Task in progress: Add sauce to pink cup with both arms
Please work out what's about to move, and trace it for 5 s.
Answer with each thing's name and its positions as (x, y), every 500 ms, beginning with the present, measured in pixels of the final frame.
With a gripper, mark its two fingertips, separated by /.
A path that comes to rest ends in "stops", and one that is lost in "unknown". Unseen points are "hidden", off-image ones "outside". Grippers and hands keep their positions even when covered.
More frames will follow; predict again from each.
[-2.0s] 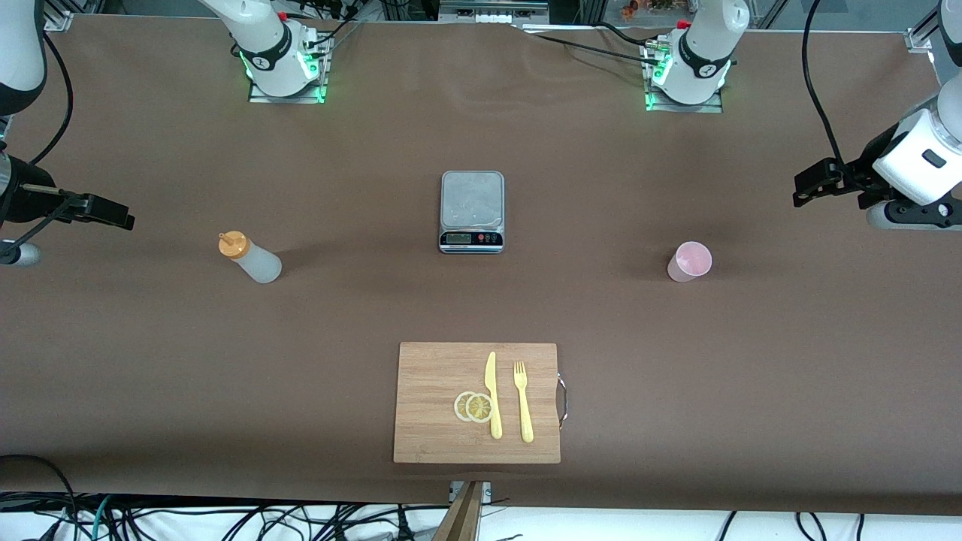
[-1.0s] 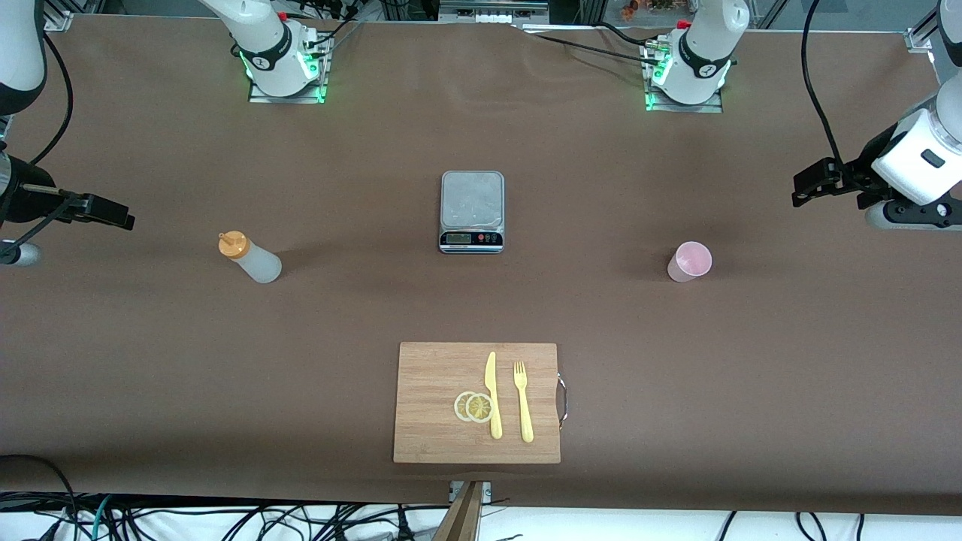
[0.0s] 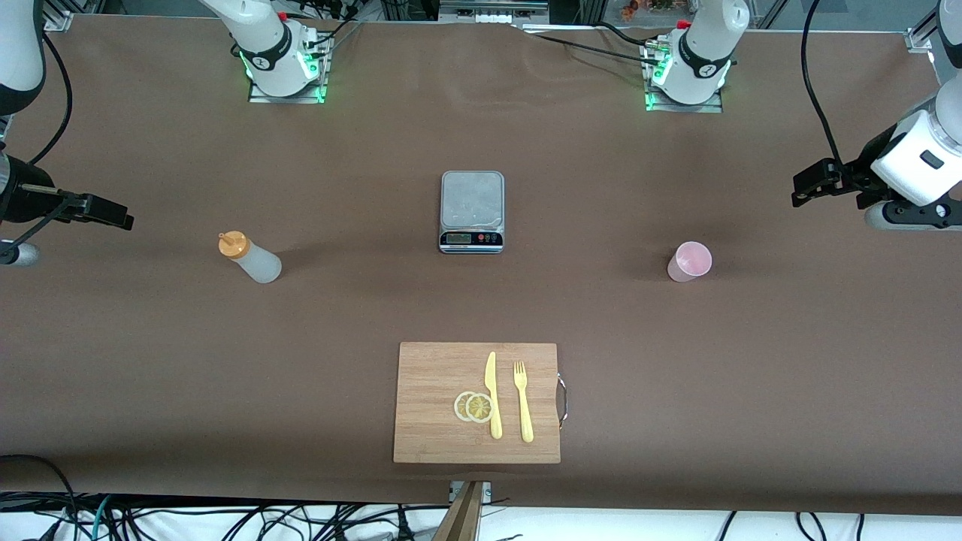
pink cup: (690, 261) (690, 261) (690, 261) (690, 261) (690, 261) (690, 261) (690, 261) (690, 261) (691, 256) (638, 231) (529, 186)
robot's left gripper: (796, 201)/(855, 202) (796, 201)/(855, 202) (796, 201)/(855, 202) (791, 205)/(850, 207) (744, 243)/(793, 244) (710, 253)/(752, 254) (695, 253)/(735, 254) (692, 258)/(715, 258) (701, 259)/(703, 259) (654, 242)/(656, 242) (540, 183)/(542, 183)
robot's right gripper: (71, 218)/(128, 224) (71, 217)/(127, 224) (71, 217)/(127, 224) (71, 217)/(127, 224) (77, 222)/(130, 229) (78, 221)/(130, 229) (75, 217)/(127, 226) (77, 215)/(129, 224) (79, 218)/(132, 220) (74, 224)/(126, 214) (85, 239)/(124, 215)

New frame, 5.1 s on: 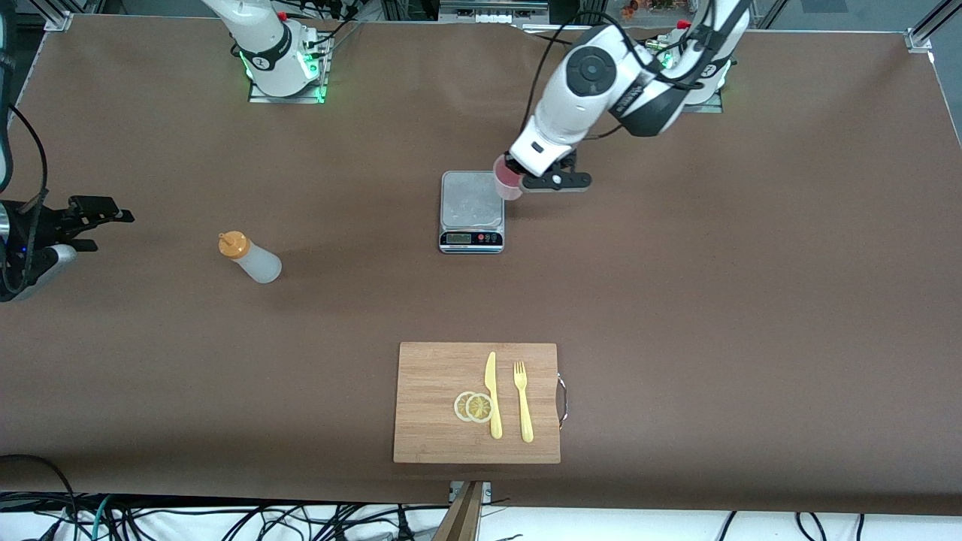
pink cup: (508, 177) (476, 170) (476, 192) stops
sauce bottle with orange cap: (251, 258) (251, 258) (251, 258) (251, 258) (251, 258) (251, 258) (253, 256) (255, 255) (265, 257) (283, 278) (313, 268)
robot's left gripper: (526, 177)/(528, 177) (491, 170)/(492, 170) (491, 189)/(493, 189) (486, 192)/(488, 192) (471, 198)/(500, 196) (541, 223)/(583, 214) (661, 205)/(712, 202) (754, 202)/(808, 202) stops
robot's right gripper: (94, 244)/(129, 217) (131, 260)/(147, 226) (168, 264)/(172, 224) (199, 269)/(198, 228) (221, 274)/(219, 234) (229, 276)/(229, 235) (251, 269)/(250, 229) (268, 269)/(267, 230) (286, 262)/(285, 244) (307, 289)/(306, 274) (337, 287)/(336, 275)

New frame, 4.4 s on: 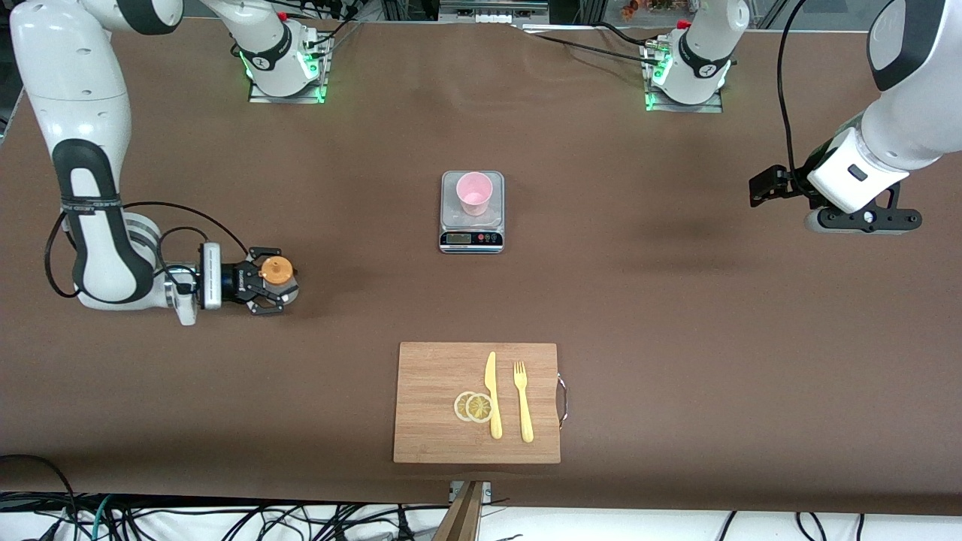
sauce bottle with orange cap: (280, 280) (309, 269) (339, 259) (373, 240) (396, 218) (409, 202) (409, 192) (409, 190) stops
robot's right gripper: (303, 286)/(302, 270) (336, 290)/(335, 278) (350, 270)/(349, 257) (373, 252)/(373, 239) (397, 232)/(398, 220) (406, 218)/(406, 206) (401, 204)/(401, 192) stops

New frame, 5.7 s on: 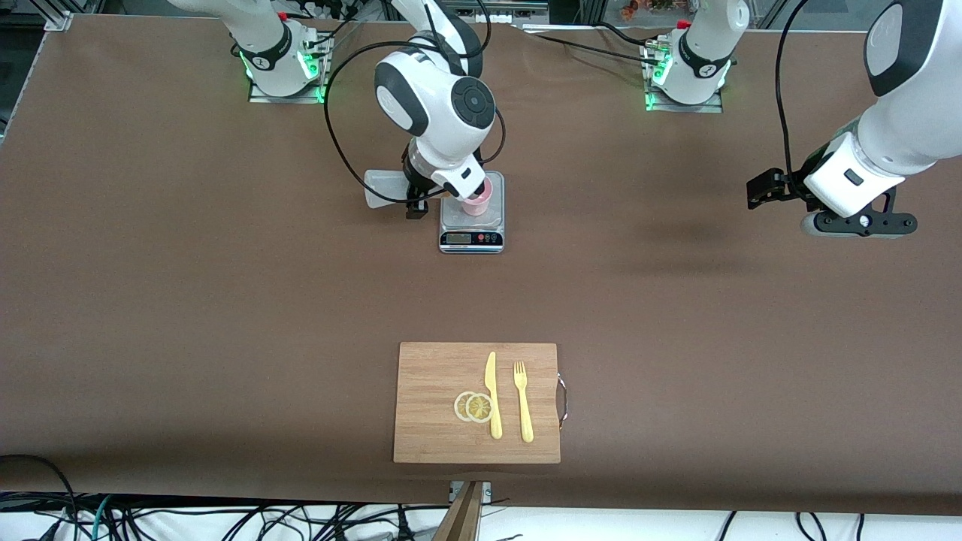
sauce bottle with orange cap: (412, 186) (414, 191) (393, 212) (366, 235) (327, 251) (297, 257) (267, 253) (253, 248) (248, 243) stops
robot's right gripper: (405, 202)/(404, 190) (411, 205)/(410, 193) (406, 219)/(404, 206) (372, 244)/(369, 231) (341, 263)/(338, 251) (317, 266)/(314, 254) (288, 258)/(285, 246) (277, 247)/(275, 236) (271, 240)/(268, 229) (274, 238)/(272, 227) (269, 251)/(262, 219)

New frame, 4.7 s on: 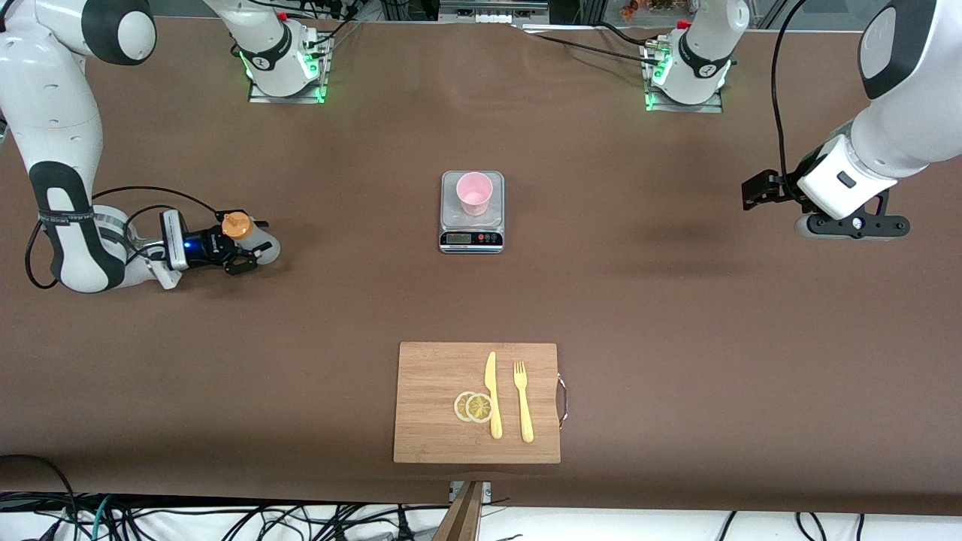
robot's right gripper: (274, 242)/(270, 223) (260, 255)/(254, 218) (219, 267)/(217, 229) (173, 277)/(170, 235) (163, 297)/(161, 252) (193, 297)/(200, 257) (190, 276)/(217, 246) (181, 227)/(225, 211) (157, 205)/(207, 196) (103, 211)/(157, 208) (73, 203)/(129, 203)

